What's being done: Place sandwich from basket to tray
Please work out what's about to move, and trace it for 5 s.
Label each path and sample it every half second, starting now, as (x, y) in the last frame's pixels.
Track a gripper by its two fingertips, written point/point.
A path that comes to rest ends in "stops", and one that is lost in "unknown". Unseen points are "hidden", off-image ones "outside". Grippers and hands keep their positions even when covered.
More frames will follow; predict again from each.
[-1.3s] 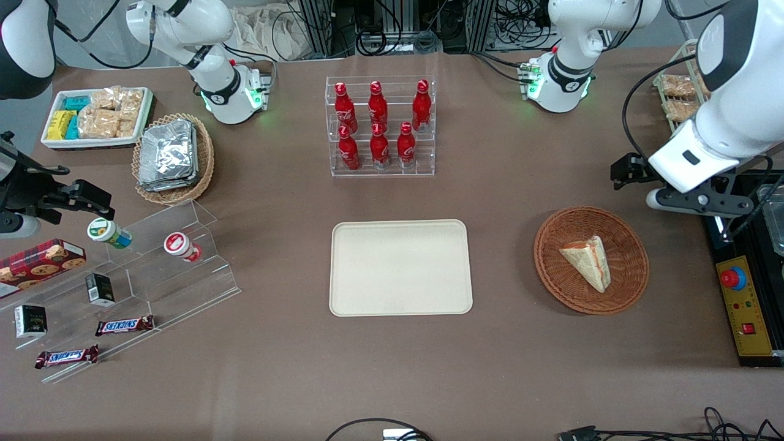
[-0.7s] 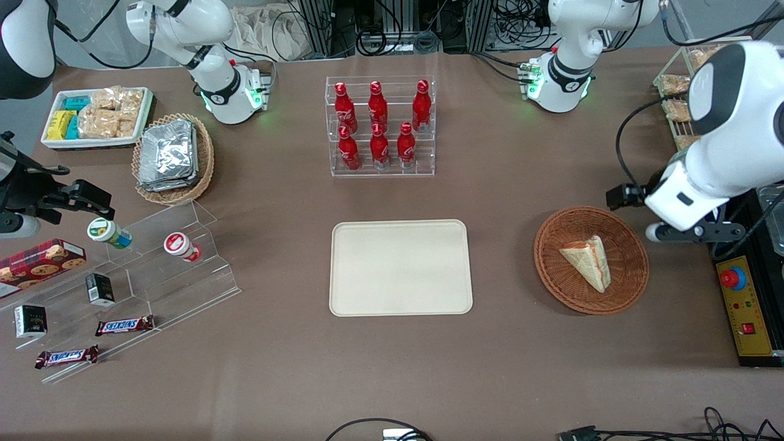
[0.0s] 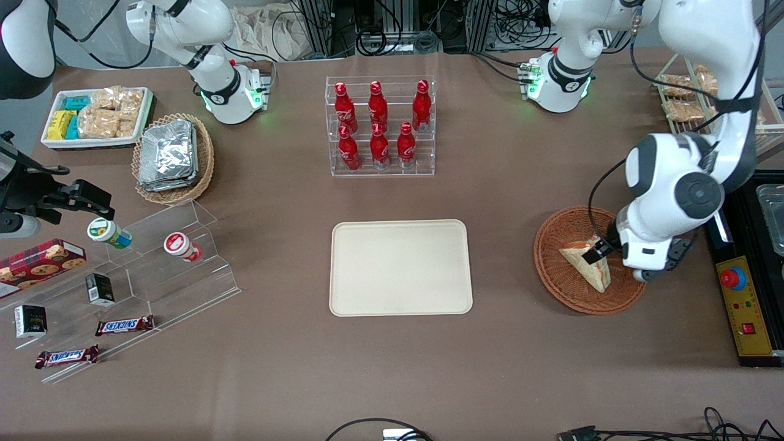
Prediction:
triangular sandwich: (589, 261) (589, 261) (589, 261) (598, 258) hidden hidden hidden (441, 269) stops
gripper: (588, 257)/(615, 235) (578, 262)/(600, 238) (579, 260)/(594, 245) (595, 251)/(604, 243) (548, 232)/(557, 230) (465, 240)/(473, 240) (442, 255)/(449, 254) (438, 262)/(470, 258) (496, 231)/(535, 223) (559, 196)/(602, 192) (629, 185)/(675, 187)

